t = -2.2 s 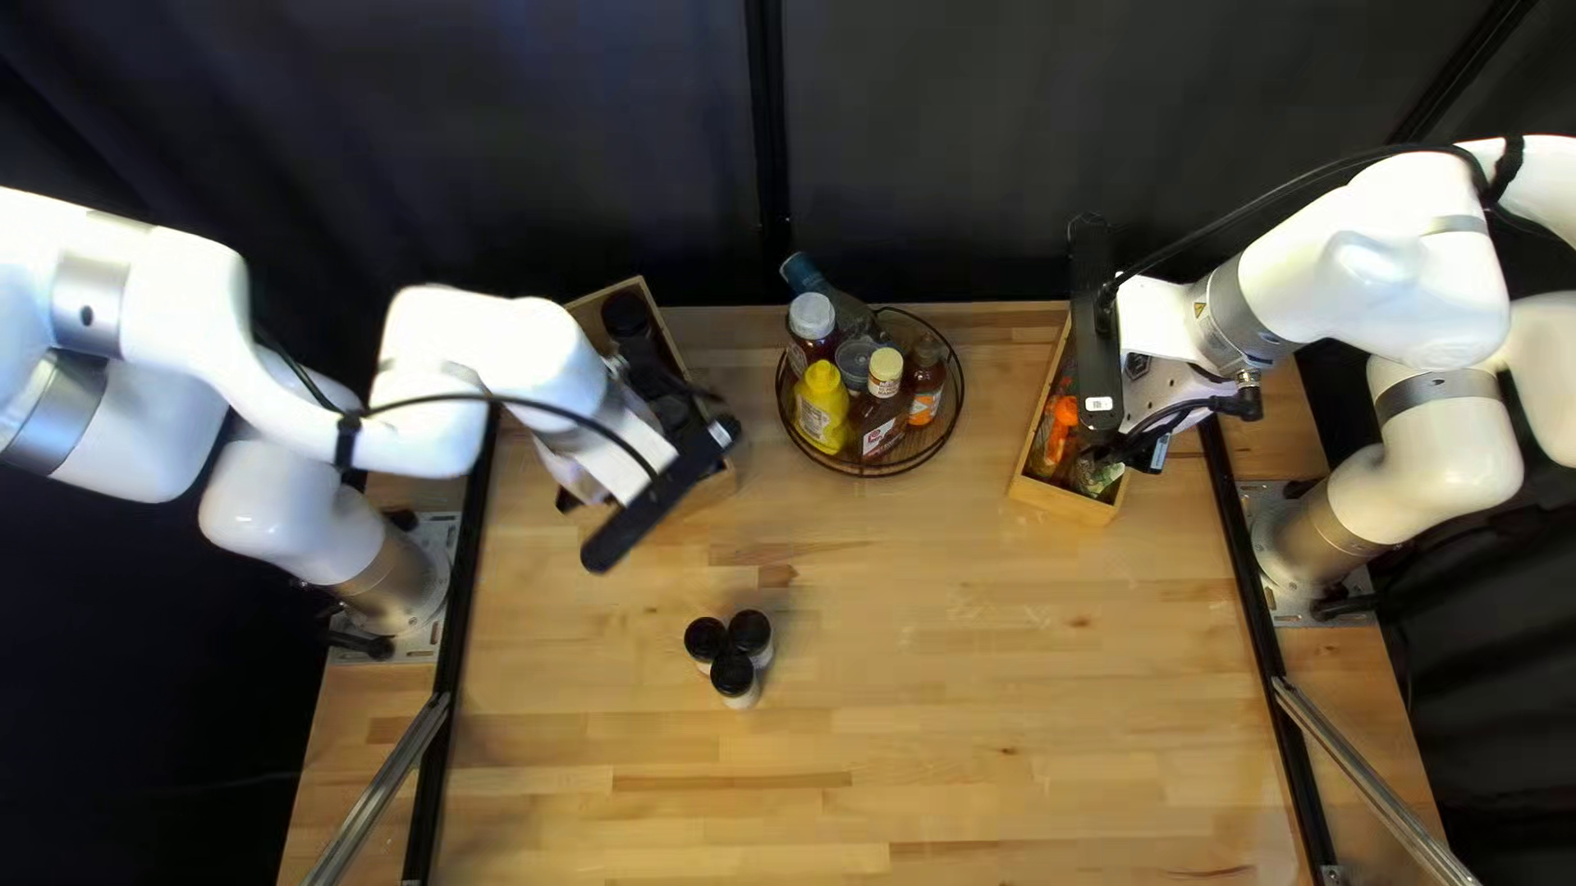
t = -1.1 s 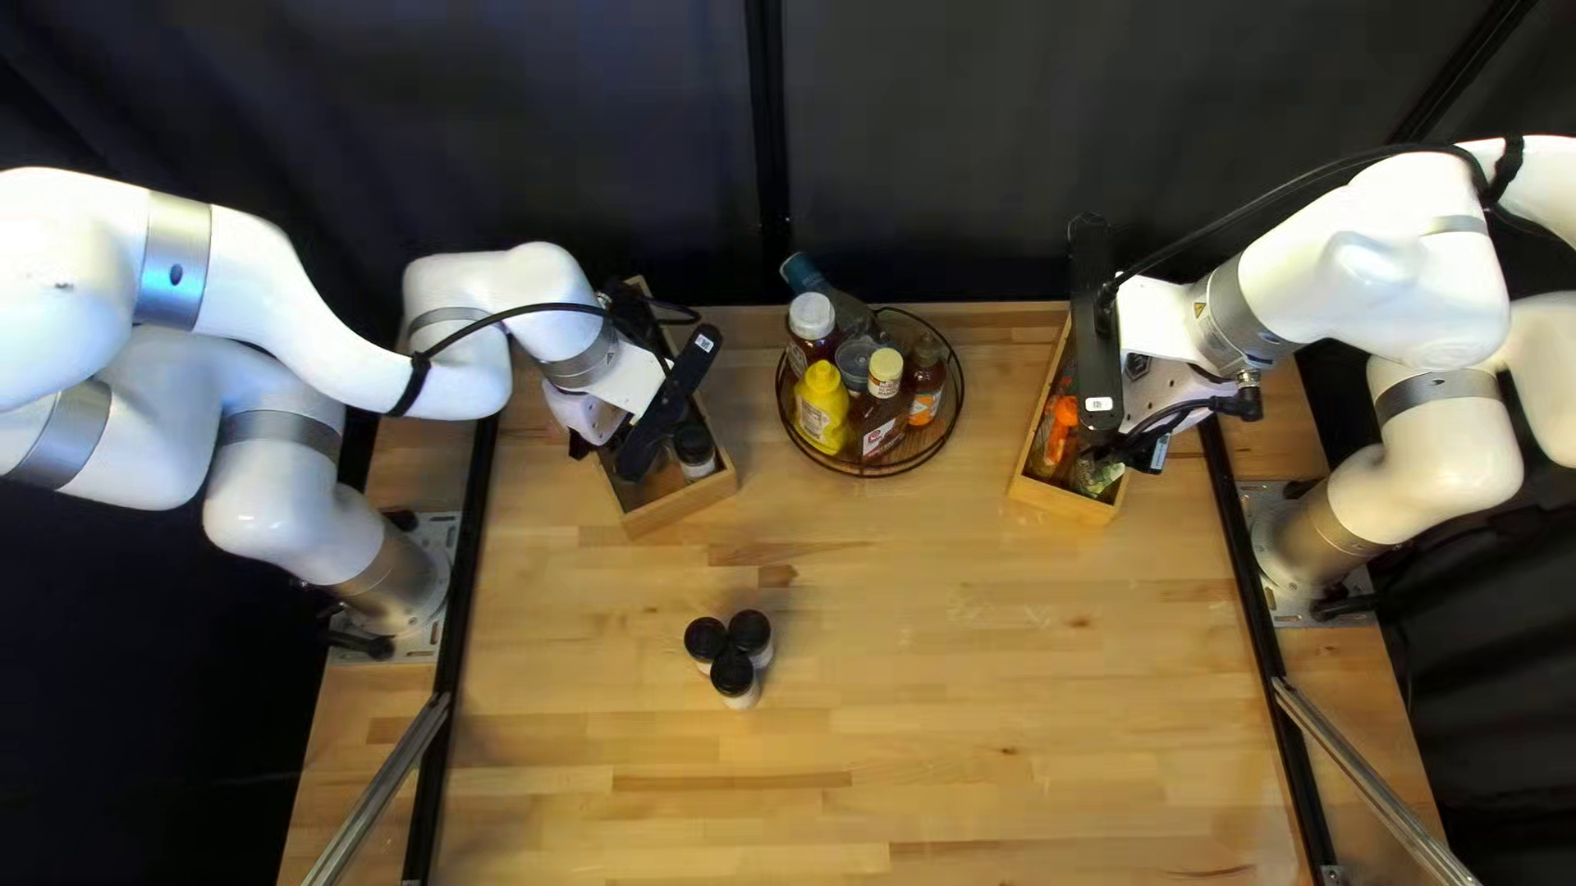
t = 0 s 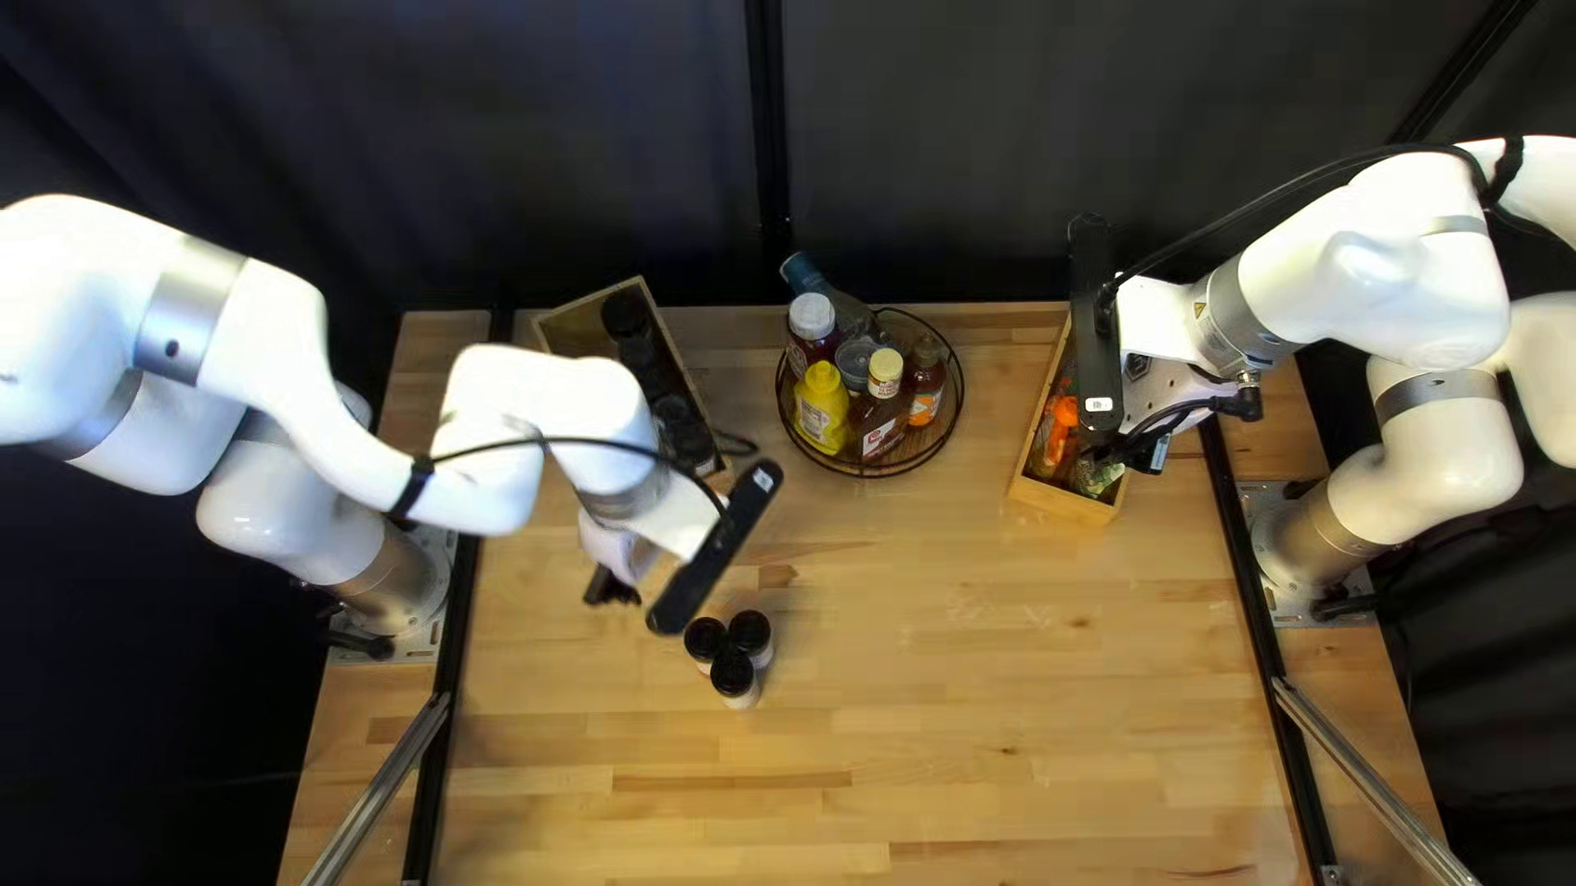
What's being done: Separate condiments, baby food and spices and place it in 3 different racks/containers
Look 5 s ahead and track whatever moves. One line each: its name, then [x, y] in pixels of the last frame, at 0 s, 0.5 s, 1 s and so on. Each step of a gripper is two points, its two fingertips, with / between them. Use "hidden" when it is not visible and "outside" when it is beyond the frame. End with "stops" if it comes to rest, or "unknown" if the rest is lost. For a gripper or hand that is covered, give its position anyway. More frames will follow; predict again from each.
black-lidded orange spice jar: [709, 647] [709, 647] hidden hidden [677, 593] [632, 468] [591, 372] [576, 337] [577, 343] stops
robot's left gripper: [678, 520]/[629, 590] [697, 586]/[656, 662] [717, 606]/[687, 676] [703, 640]/[702, 644] [664, 579]/[664, 579] [616, 454]/[616, 454] [570, 338]/[570, 338] [558, 304]/[558, 304] [562, 315]/[562, 315] [554, 298]/[583, 357] [557, 303]/[583, 368]

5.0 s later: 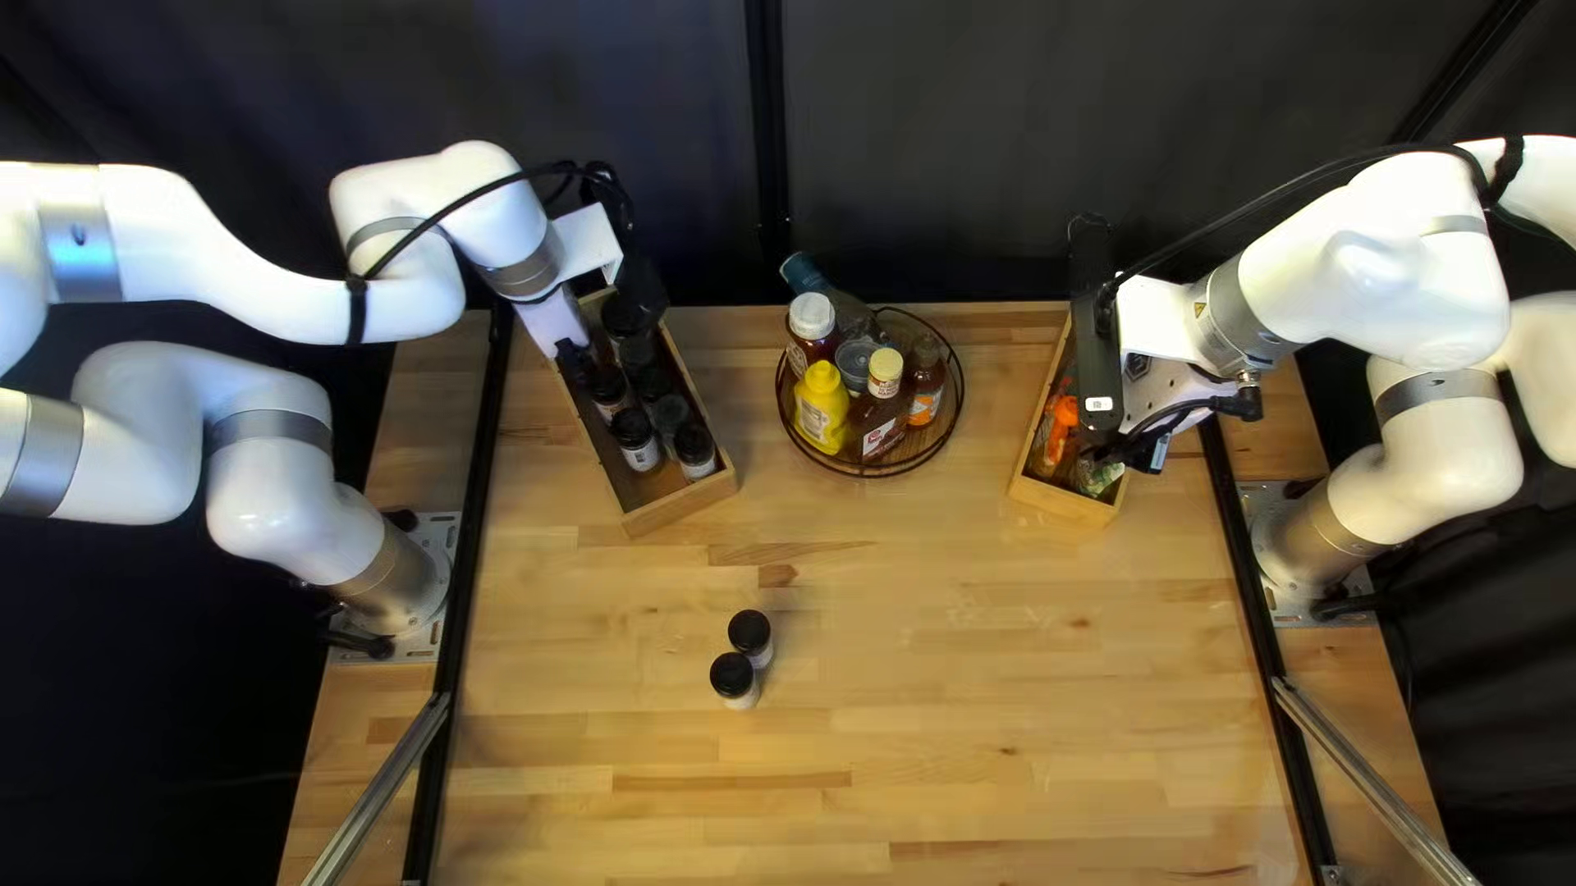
robot's left gripper: [557, 303]/[583, 369] [599, 393]/[592, 474] [656, 501]/[617, 583] [735, 555]/[671, 617] [770, 588]/[699, 637] [761, 624]/[729, 644] [739, 623]/[739, 623] [641, 532]/[641, 532] [616, 451]/[616, 451] [635, 444]/[633, 447] [663, 419]/[616, 485]

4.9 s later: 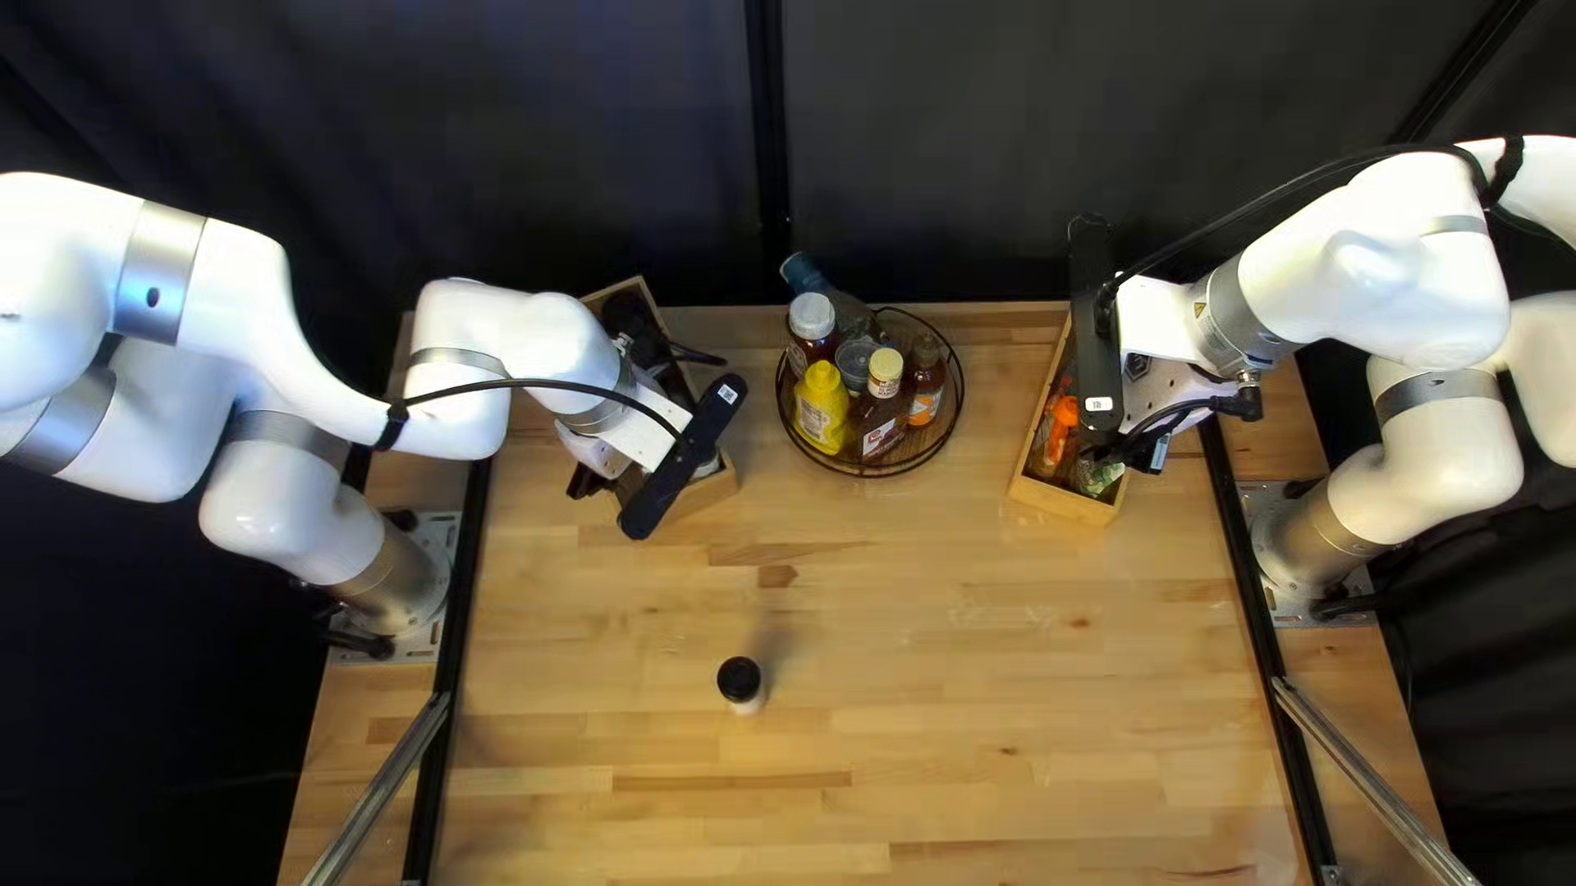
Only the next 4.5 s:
black-lidded spice jar: [741, 687] [741, 687] hidden hidden hidden hidden hidden [631, 487] stops
robot's left gripper: [661, 416]/[615, 481] [690, 498]/[630, 563] [737, 612]/[665, 666] [761, 637]/[692, 691] [744, 682]/[742, 684] [714, 643]/[713, 644] [664, 529]/[664, 529] [623, 467]/[623, 467] [618, 451]/[618, 451] [641, 428]/[624, 502]

